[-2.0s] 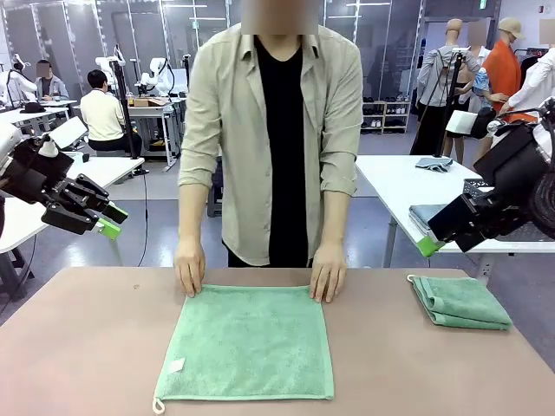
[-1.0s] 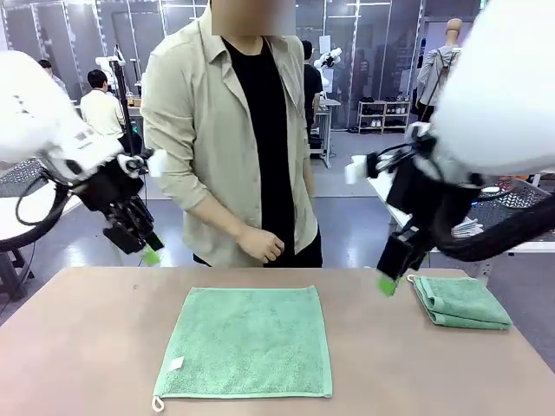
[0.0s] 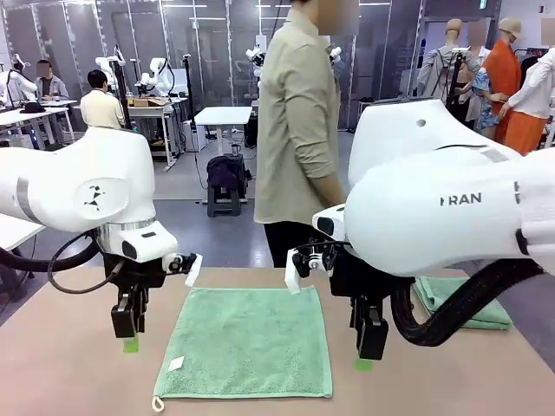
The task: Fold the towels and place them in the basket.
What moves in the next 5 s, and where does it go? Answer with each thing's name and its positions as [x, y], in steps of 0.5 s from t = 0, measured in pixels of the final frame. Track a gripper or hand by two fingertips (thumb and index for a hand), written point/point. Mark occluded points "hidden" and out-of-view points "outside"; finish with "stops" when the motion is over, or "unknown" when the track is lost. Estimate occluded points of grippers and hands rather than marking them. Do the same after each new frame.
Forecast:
gray towel: hidden hidden hidden hidden hidden hidden hidden [402, 151] [401, 161] [438, 133] [406, 183]
hand on the left: outside outside outside outside outside outside outside [418, 109]/[421, 112] [421, 128]/[425, 133] [449, 99]/[454, 103] [398, 167]/[395, 175]
hand on the right: outside outside outside outside outside outside outside [402, 108]/[407, 110] [400, 114]/[403, 120] [419, 92]/[423, 96] [377, 165]/[379, 171]
robot's left gripper: [130, 350]/[138, 331] [134, 347]/[145, 328] [134, 344]/[146, 323] [134, 344]/[147, 324] [143, 360]/[155, 337] [153, 386]/[165, 356] [161, 401]/[170, 370] [159, 407]/[168, 376] [158, 411]/[168, 381] stops
robot's right gripper: [357, 330]/[362, 369] [355, 327]/[360, 362] [354, 330]/[360, 364] [353, 329]/[359, 364] [345, 340]/[352, 376] [338, 350]/[344, 386] [332, 359]/[338, 396] [327, 369]/[332, 406] [327, 374]/[332, 410] [324, 381]/[328, 414] [322, 383]/outside

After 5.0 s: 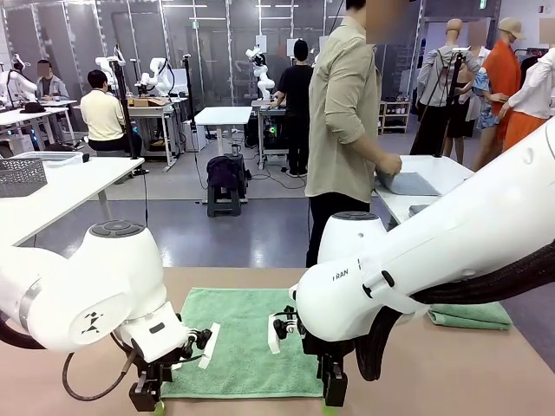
gray towel: [406, 183] [406, 181] [407, 182] [408, 184] [405, 171] [407, 178] [406, 180] [405, 179] [404, 178] [406, 191] hidden
hand on the left: [398, 167]/[395, 175] [430, 172]/[428, 180] [434, 185]/[434, 192] [418, 186]/[416, 194] [406, 182]/[403, 190] [405, 178]/[402, 186] [401, 180]/[398, 189] [414, 178]/[412, 186] [414, 177]/[417, 182] [415, 188]/[418, 193] outside
hand on the right: [377, 165]/[379, 171] outside outside [395, 163]/[399, 169] [400, 151]/[407, 155] [410, 169]/[420, 170] [405, 177]/[415, 179] outside outside outside outside
robot's left gripper: [156, 412]/[167, 382] [157, 412]/[166, 388] [157, 409]/[165, 390] [154, 399]/[158, 390] [155, 397]/[157, 393] [156, 397]/[157, 393] [156, 396]/[157, 392] [164, 379]/[165, 375] [162, 384]/[163, 380] [161, 364]/[162, 359] [158, 332]/[160, 329]
robot's right gripper: [322, 383]/outside [324, 388]/outside [326, 388]/[331, 414] [326, 386]/[330, 406] [327, 391]/[328, 397] [326, 389]/[327, 393] [325, 390]/[326, 393] [321, 389]/[321, 393] [316, 391]/[316, 395] [323, 369]/[323, 373] [324, 335]/[325, 338]

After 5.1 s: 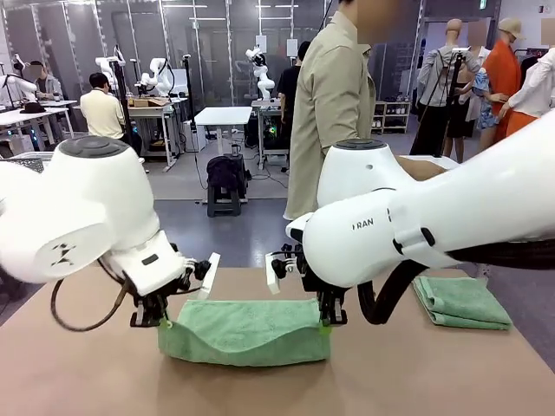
green towel with white loop: [245, 334] [246, 333] [246, 332] [247, 327] [247, 320] [247, 314] [247, 313] [246, 312] [246, 315] [246, 318] [247, 319]
gray towel: hidden hidden hidden hidden hidden [443, 211] [443, 211] [443, 211] [444, 209] [445, 207] [410, 171]
stack of folded gray towels: hidden hidden hidden hidden hidden [444, 220] [444, 220] [444, 220] [445, 219] [446, 218] [412, 181]
hand on the right: outside outside outside outside outside outside outside outside outside [440, 199]/[445, 204] [414, 162]/[421, 163]
robot's left gripper: [161, 324]/[163, 321] [170, 308]/[171, 305] [170, 307]/[171, 304] [170, 290]/[171, 287] [173, 272]/[173, 270] [175, 269]/[176, 266] [175, 269]/[176, 266] [170, 268]/[171, 266] [168, 277]/[168, 275] [172, 285]/[173, 283] [176, 292]/[176, 290]
robot's right gripper: [324, 329]/[324, 332] [322, 318]/[322, 322] [322, 318]/[322, 321] [325, 300]/[325, 303] [321, 284]/[321, 286] [320, 281]/[321, 284] [320, 282]/[320, 284] [322, 283]/[323, 285] [322, 291]/[322, 293] [320, 295]/[320, 297] [319, 299]/[320, 301]

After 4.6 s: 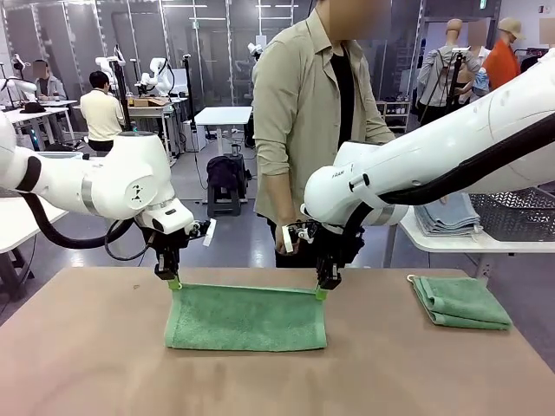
gray towel: [445, 206] [401, 162] hidden hidden hidden hidden hidden hidden hidden hidden hidden
stack of folded gray towels: [447, 218] [403, 172] hidden hidden hidden hidden hidden hidden hidden hidden hidden
dark perforated basket: [517, 211] [517, 211] [516, 211] [495, 203] [465, 191] hidden hidden hidden hidden hidden hidden
hand on the right: [440, 199]/[445, 204] [407, 152]/[415, 153] outside outside outside outside outside outside outside outside outside
robot's left gripper: [173, 287]/[174, 285] [176, 293]/[177, 290] [170, 290]/[176, 277] [172, 276]/[177, 262] [154, 271]/[162, 254] [137, 256]/[146, 238] [133, 254]/[142, 237] [130, 252]/[139, 236] [133, 250]/[141, 234] [115, 229]/[124, 214] [89, 227]/[100, 213]
robot's right gripper: [320, 296]/[320, 298] [319, 298]/[320, 301] [321, 289]/[325, 303] [315, 278]/[318, 295] [317, 270]/[310, 291] [323, 256]/[305, 267] [333, 284]/[311, 277] [334, 290]/[310, 281] [336, 289]/[312, 279] [340, 297]/[313, 284] [343, 307]/[315, 295]

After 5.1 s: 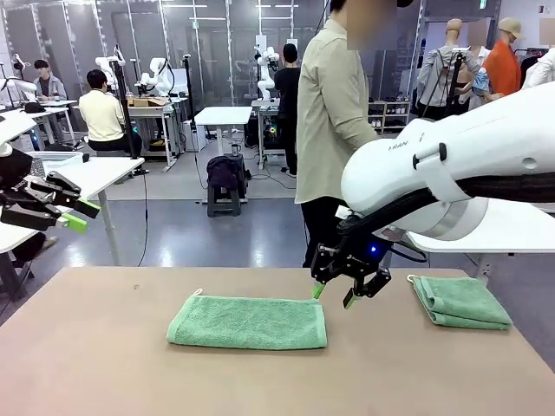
robot's right gripper: [344, 307]/[316, 296] [351, 311]/[319, 299] [350, 315]/[313, 303] [341, 315]/[305, 303] [340, 322]/[305, 313] [331, 323]/[302, 316] [330, 323]/[305, 317] [329, 323]/[305, 317] [324, 323]/[308, 320] [322, 323]/[309, 321] [315, 322]/[314, 322]

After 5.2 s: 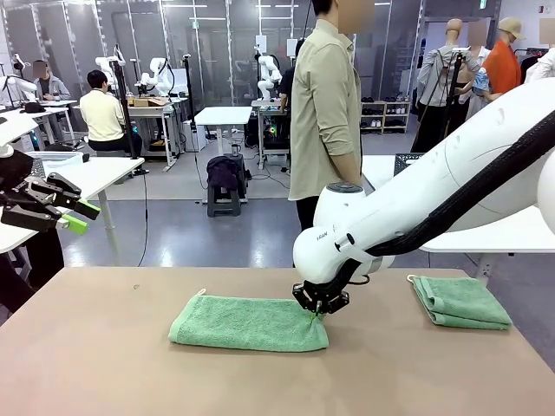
green towel with white loop: [250, 324] [269, 324] [275, 325] [277, 325] [273, 324] [263, 323] [253, 320] [245, 320] [241, 319] [238, 319] [235, 319]
hand on the left: outside outside outside outside outside [319, 230]/[312, 239] [303, 233]/[297, 242] outside outside outside outside
robot's right gripper: [316, 322]/[314, 322] [333, 315]/[331, 315] [342, 315]/[339, 314] [342, 313]/[339, 313] [331, 299]/[329, 299] [296, 290]/[293, 290] [263, 288]/[261, 288] [236, 290]/[234, 290] [221, 284]/[219, 284] [228, 291]/[213, 291] [237, 281]/[208, 282]

